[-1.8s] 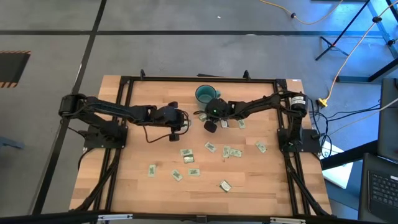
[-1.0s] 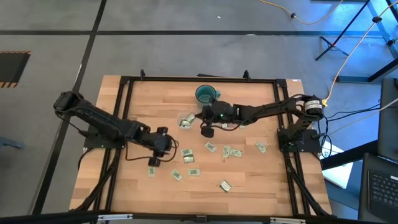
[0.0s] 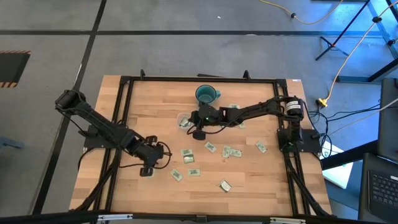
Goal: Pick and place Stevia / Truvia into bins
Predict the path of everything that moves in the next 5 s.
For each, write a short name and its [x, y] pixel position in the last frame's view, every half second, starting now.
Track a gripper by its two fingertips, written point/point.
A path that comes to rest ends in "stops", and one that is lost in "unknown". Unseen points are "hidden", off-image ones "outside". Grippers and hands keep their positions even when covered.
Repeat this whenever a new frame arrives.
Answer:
green sweetener packet: [152, 170] hidden hidden hidden hidden hidden [182, 122] stops
robot's left gripper: [158, 158]/[158, 163] [153, 164]/[152, 169] [151, 166]/[150, 169] [151, 167]/[151, 167] [167, 143]/[167, 144] [179, 120]/[179, 120] [180, 120]/[180, 120] [181, 119]/[182, 120] [190, 114]/[190, 116] stops
robot's right gripper: [188, 121]/[189, 120] [189, 120]/[190, 117] [190, 119]/[190, 117] [205, 130]/[204, 127] [217, 131]/[217, 129] [217, 130]/[217, 127] [217, 129]/[217, 124] [220, 124]/[221, 120] [223, 123]/[224, 120] [223, 126]/[223, 124] [223, 125]/[223, 124]

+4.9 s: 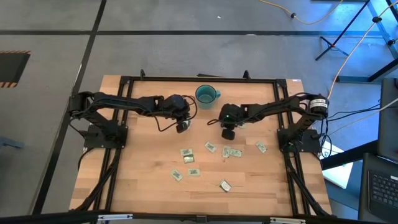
green sweetener packet: hidden hidden [199, 115] [185, 119] stops
green sweetener packet: [187, 152] [187, 152] [187, 152] [187, 152] [187, 152] [187, 152] [187, 152] [187, 152] [186, 152] [186, 147] [184, 126]
robot's left gripper: [189, 115]/[190, 117] [190, 131]/[190, 133] [186, 145]/[186, 147] [177, 154]/[176, 155] [176, 154]/[176, 156] [176, 154]/[176, 155] [183, 152]/[183, 153] [185, 151]/[184, 155] [184, 152]/[183, 154] [182, 151]/[182, 151] [184, 125]/[184, 125]
robot's right gripper: [223, 125]/[223, 124] [220, 123]/[220, 123] [199, 118]/[199, 117] [185, 121]/[185, 121] [184, 122]/[184, 122] [184, 123]/[184, 118] [201, 121]/[201, 116] [211, 121]/[212, 116] stops

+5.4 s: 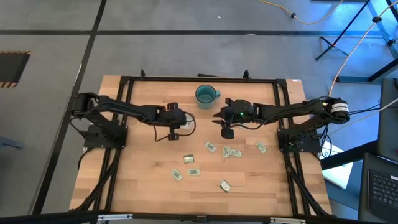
green sweetener packet: hidden hidden [234, 107] [234, 107] [234, 107] [223, 109] [209, 112] [196, 115] [183, 121] stops
robot's left gripper: [182, 123]/[182, 123] [182, 120]/[182, 123] [185, 116]/[185, 119] [180, 113]/[180, 116] [179, 113]/[179, 116] [179, 113]/[179, 116] [179, 113]/[179, 116] [174, 109]/[174, 112] [170, 107]/[170, 110] [169, 109]/[170, 112] [170, 123]/[170, 126]
robot's right gripper: [212, 121]/[213, 117] [214, 123]/[214, 118] [227, 110]/[229, 106] [235, 104]/[238, 101] [236, 109]/[239, 107] [238, 108]/[238, 108] [231, 107]/[231, 107] [202, 114]/[202, 114] [187, 118]/[187, 118] [188, 121]/[188, 118] [205, 126]/[206, 122]

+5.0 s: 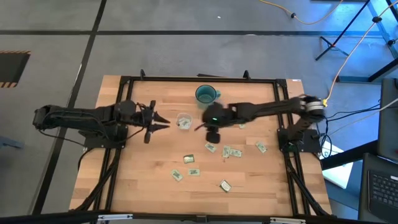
green sweetener packet: [241, 124] hidden hidden hidden hidden hidden [205, 116] [180, 122] stops
robot's right gripper: [205, 126]/[206, 122] [232, 125]/[235, 121] [238, 125]/[240, 123] [240, 127]/[241, 125] [240, 125]/[240, 125] [235, 122]/[235, 122] [205, 120]/[205, 120] [184, 126]/[184, 126] [185, 121]/[185, 120] [187, 123]/[188, 119] [219, 137]/[220, 133]

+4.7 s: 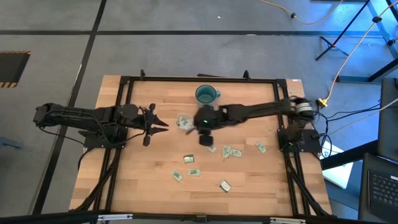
green sweetener packet: [261, 147] [261, 147] hidden hidden hidden hidden hidden [182, 119] stops
robot's right gripper: [197, 129]/[197, 125] [233, 140]/[235, 137] [257, 146]/[260, 144] [258, 148]/[261, 147] [258, 147]/[258, 147] [224, 138]/[224, 138] [195, 121]/[195, 121] [184, 120]/[184, 120] [185, 121]/[185, 119] [199, 130]/[199, 124] [225, 143]/[226, 138]

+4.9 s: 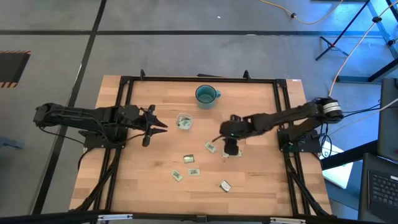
green sweetener packet: [177, 175] [177, 175] [177, 175] [177, 171] [181, 154] [184, 136] [185, 127] [185, 123] stops
robot's left gripper: [168, 128]/[167, 131] [176, 146]/[174, 150] [178, 168]/[175, 172] [177, 173]/[175, 177] [174, 174]/[174, 174] [184, 145]/[184, 145] [185, 121]/[185, 121] [184, 121]/[184, 123] [186, 124]/[186, 129] [181, 131]/[180, 135] [180, 132]/[179, 137]
robot's right gripper: [223, 141]/[224, 135] [225, 140]/[226, 134] [224, 137]/[225, 132] [223, 137]/[224, 132] [223, 137]/[224, 132] [220, 137]/[221, 131] [218, 137]/[219, 131] [218, 137]/[219, 131] [217, 138]/[218, 132] [214, 147]/[214, 141] [213, 152]/[213, 147]

